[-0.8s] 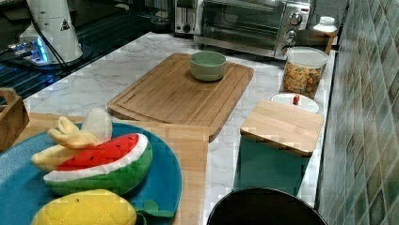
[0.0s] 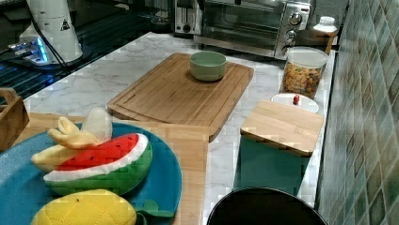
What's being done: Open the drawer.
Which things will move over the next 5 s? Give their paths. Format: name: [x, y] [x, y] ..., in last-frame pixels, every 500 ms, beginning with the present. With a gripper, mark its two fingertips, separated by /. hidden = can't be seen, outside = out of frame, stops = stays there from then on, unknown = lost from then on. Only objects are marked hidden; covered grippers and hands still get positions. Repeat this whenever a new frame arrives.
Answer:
wooden drawer with black handle: hidden hidden hidden hidden hidden hidden hidden hidden hidden [98, 164] [108, 138]
black robot gripper: outside [174, 33]/[189, 21] [156, 55]/[172, 41] [141, 76]/[157, 61] [133, 96]/[150, 79] [126, 116]/[142, 97] [121, 125]/[138, 108] [117, 131]/[133, 117] [114, 132]/[130, 122] [114, 121]/[129, 115] [124, 100]/[140, 93]

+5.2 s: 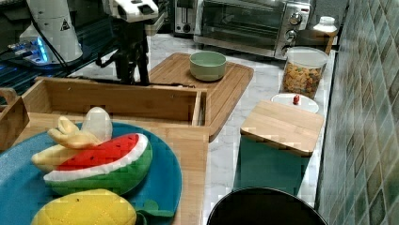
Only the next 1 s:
wooden drawer with black handle: [113, 126] [116, 119] [120, 112]
black robot gripper: [129, 90]/[145, 85] [133, 85]/[148, 80] [137, 79]/[150, 74]

